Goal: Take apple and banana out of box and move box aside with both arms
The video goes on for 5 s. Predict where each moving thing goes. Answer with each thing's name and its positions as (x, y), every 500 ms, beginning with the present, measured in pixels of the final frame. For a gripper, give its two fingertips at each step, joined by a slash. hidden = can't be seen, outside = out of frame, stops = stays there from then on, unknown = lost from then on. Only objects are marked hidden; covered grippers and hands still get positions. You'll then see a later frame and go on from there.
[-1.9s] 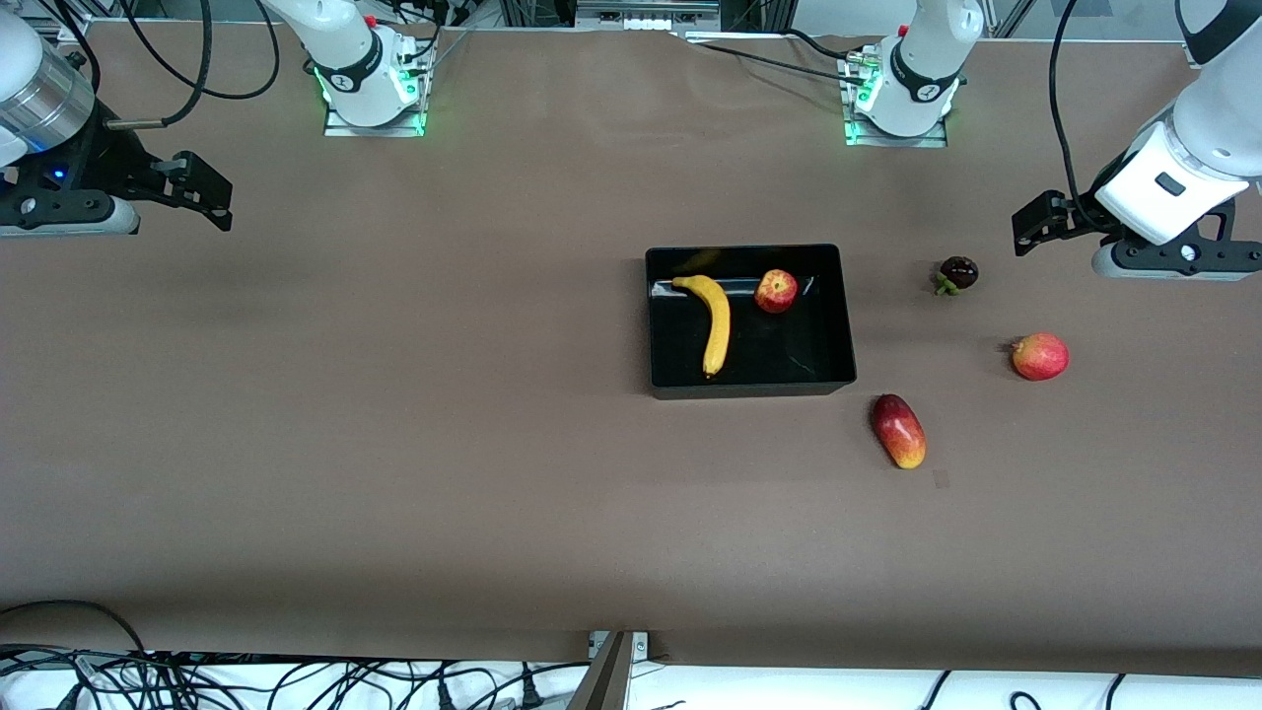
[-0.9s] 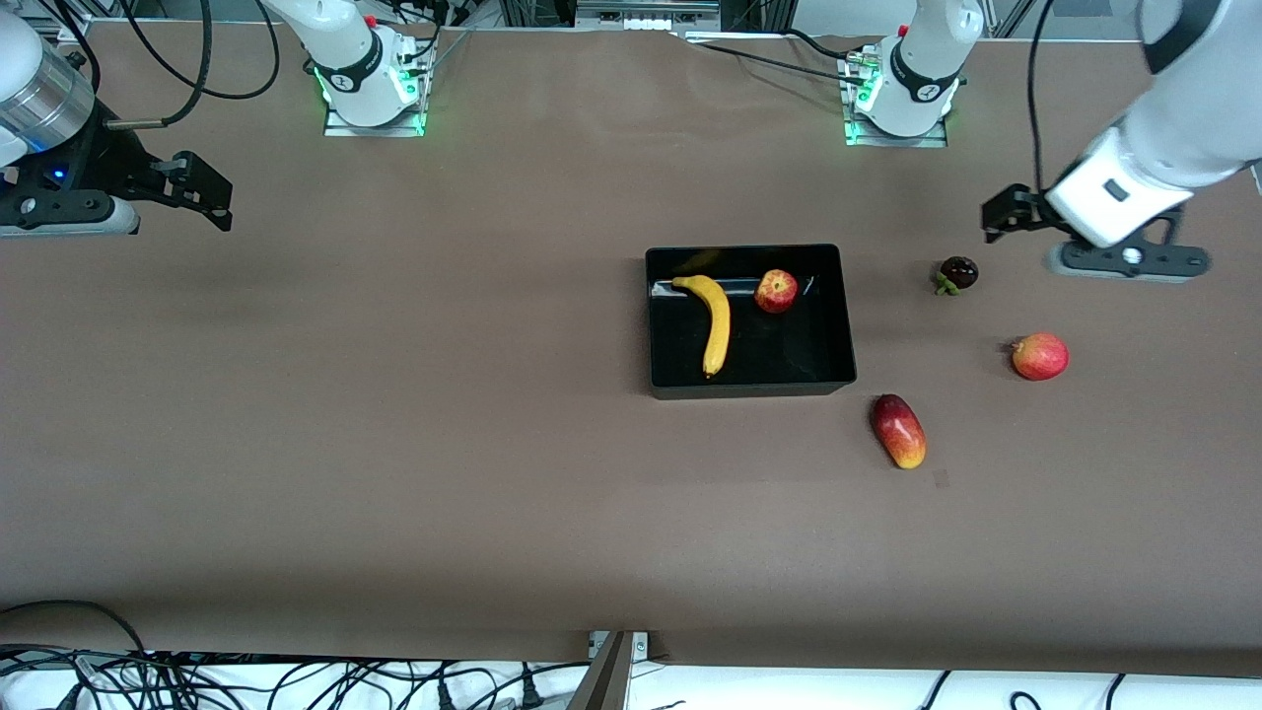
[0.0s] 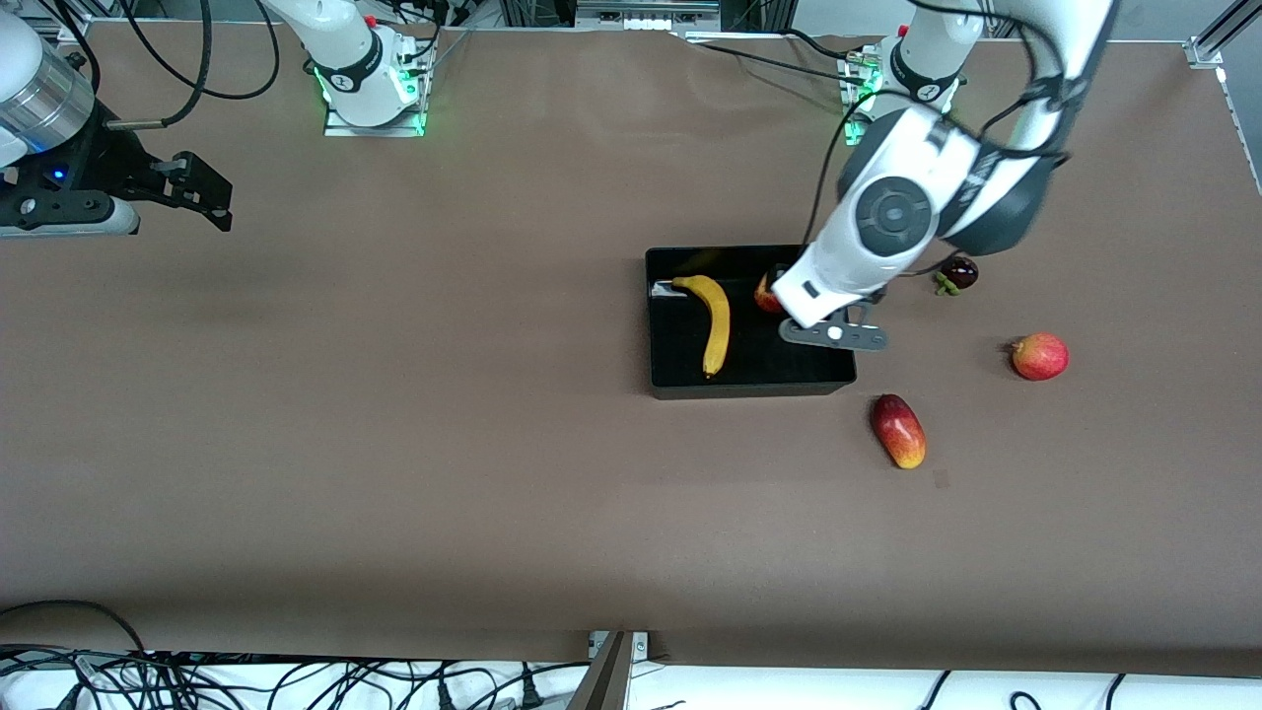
red apple: (777, 292) hidden hidden hidden hidden hidden hidden hidden (909, 323) stops
robot's left gripper: (783, 293)/(843, 299) (755, 289)/(807, 295) (751, 293)/(801, 300) (754, 292)/(789, 297) (758, 298)/(794, 302) (830, 307)/(871, 314) (899, 325)/(935, 336) (887, 323)/(925, 334) (893, 320)/(947, 335) (782, 303)/(840, 310) (697, 310)/(748, 315)

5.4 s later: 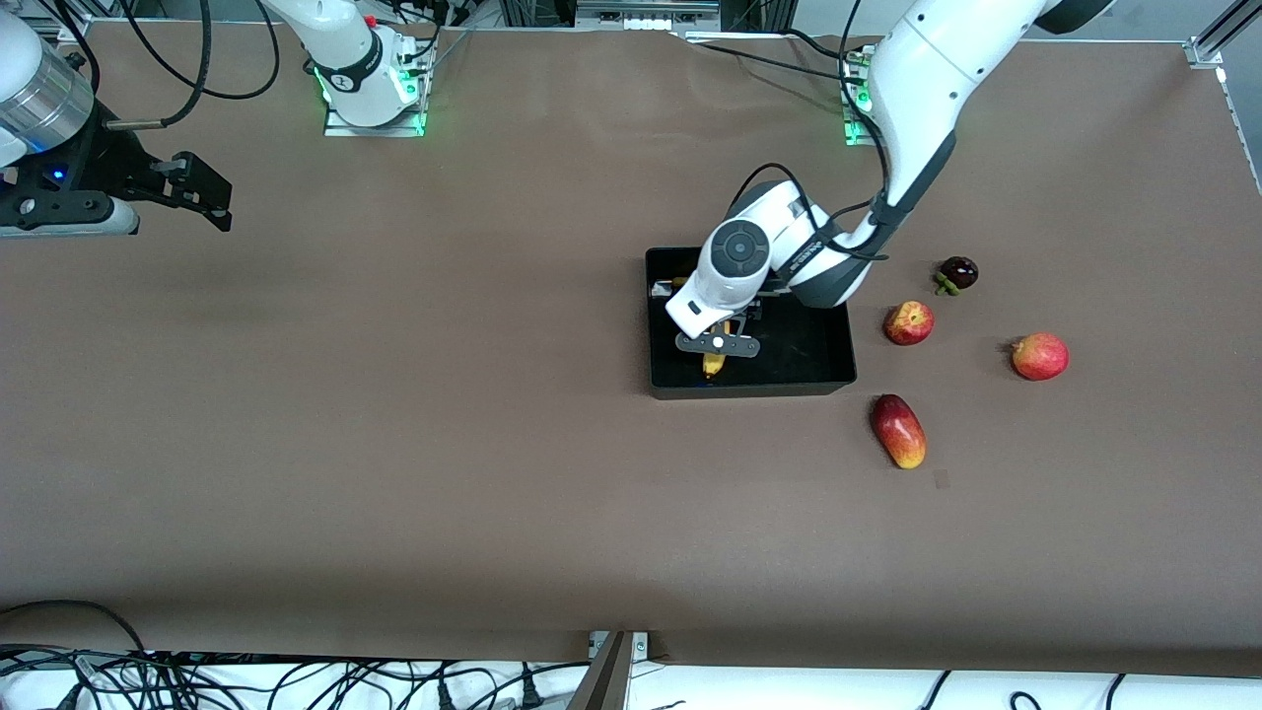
yellow banana: (712, 319) (711, 320) (708, 322) (785, 337) (862, 351) (939, 368) (991, 406) (979, 414) stops
robot's left gripper: (686, 312)/(735, 317) (685, 317)/(728, 319) (697, 322)/(715, 323) (723, 323)/(743, 324) (784, 330)/(806, 332) (938, 369)/(960, 372) (988, 408)/(1008, 412) (975, 416)/(994, 421) (967, 418)/(1014, 429) (1005, 374)/(1071, 395) (1047, 319)/(1124, 338)
robot's right gripper: (139, 227)/(223, 225) (139, 227)/(223, 225) (139, 227)/(223, 225) (139, 227)/(223, 225) (139, 227)/(223, 225) (139, 227)/(224, 225) (157, 226)/(241, 221) (191, 232)/(275, 222) (217, 257)/(298, 245) (308, 262)/(380, 243) (485, 284)/(548, 273)

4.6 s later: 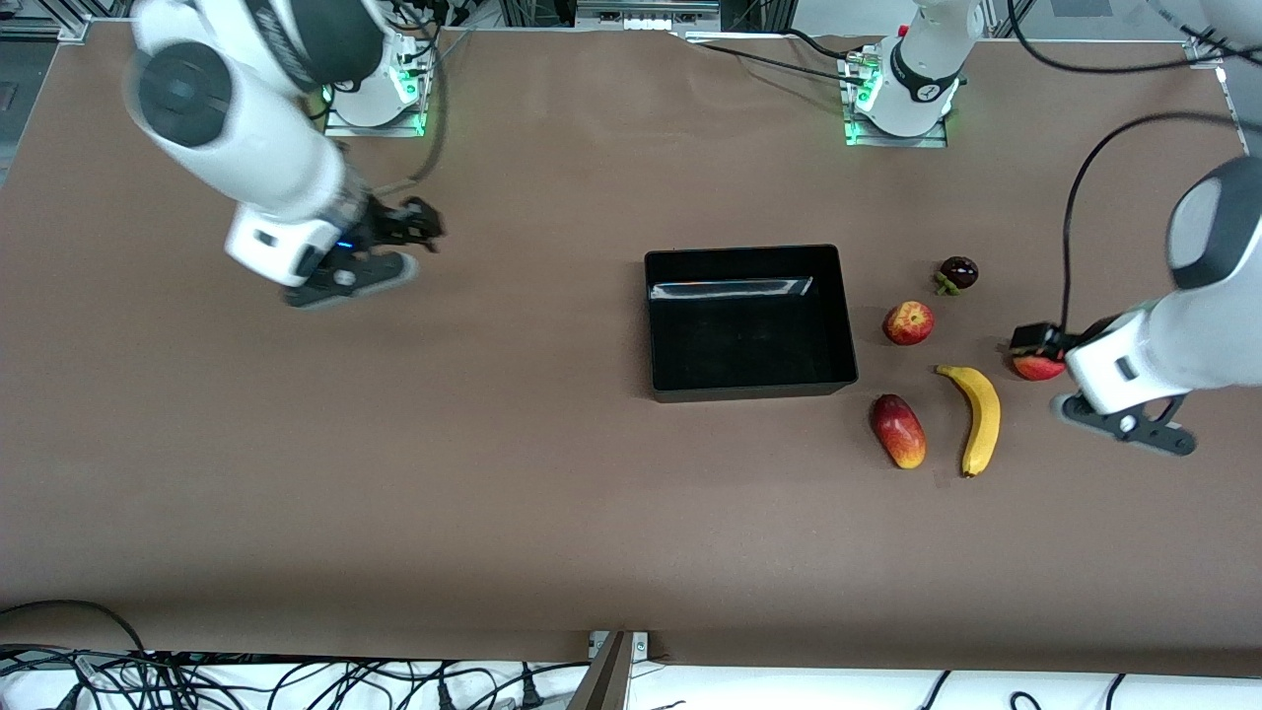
black plastic box: (749, 321) (749, 321) (749, 321) (749, 321) (746, 328) (690, 357) (531, 387) (401, 387) (356, 369) (361, 359) (362, 358)
robot's left gripper: (1019, 352)/(1089, 374) (1051, 313)/(1130, 328) (1032, 303)/(1111, 305) (1034, 290)/(1112, 290) (1026, 275)/(1105, 276) (1030, 270)/(1109, 270) (1028, 265)/(1107, 266) stops
robot's right gripper: (358, 266)/(426, 247) (532, 287)/(592, 280) (612, 286)/(666, 282) (622, 299)/(666, 297) (643, 307)/(648, 307) (610, 324)/(612, 324) (420, 370)/(422, 370) (287, 369)/(289, 368) (275, 345)/(276, 345) stops

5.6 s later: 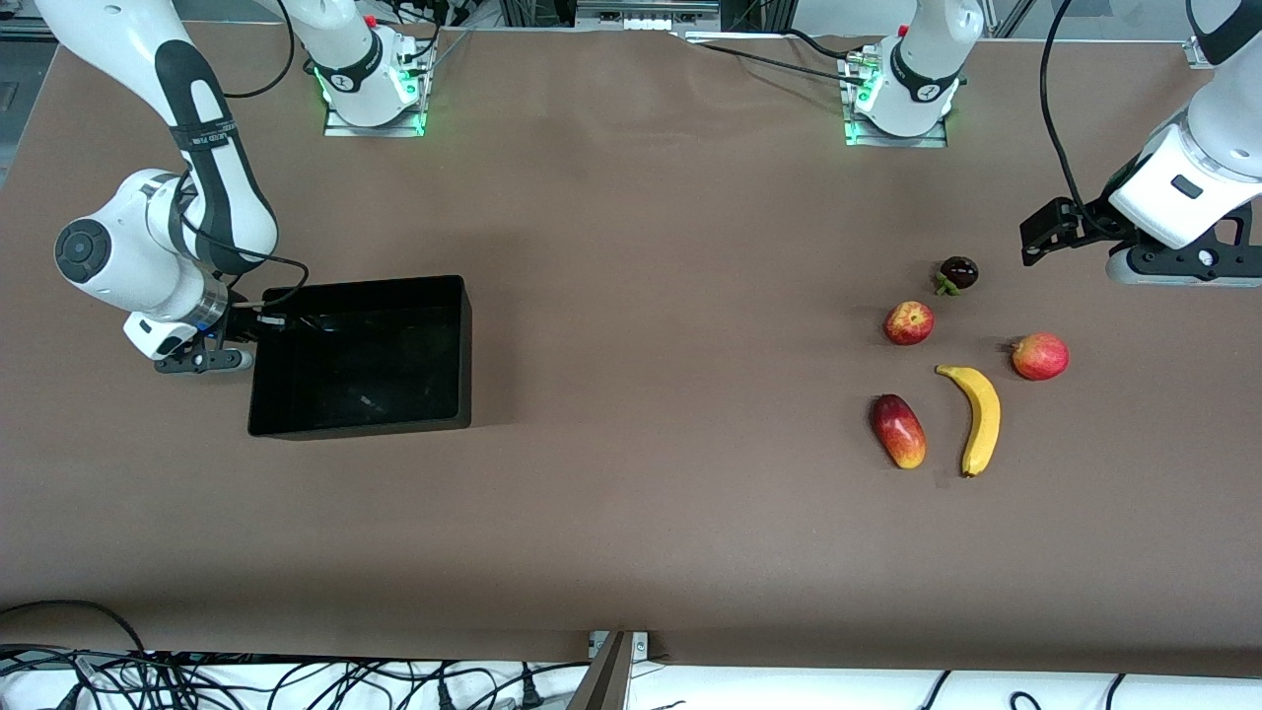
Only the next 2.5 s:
robot's right gripper: (276, 342)/(278, 342) (249, 357)/(283, 354) (189, 348)/(251, 341) (136, 266)/(211, 257) (112, 237)/(187, 228) (117, 238)/(194, 229)

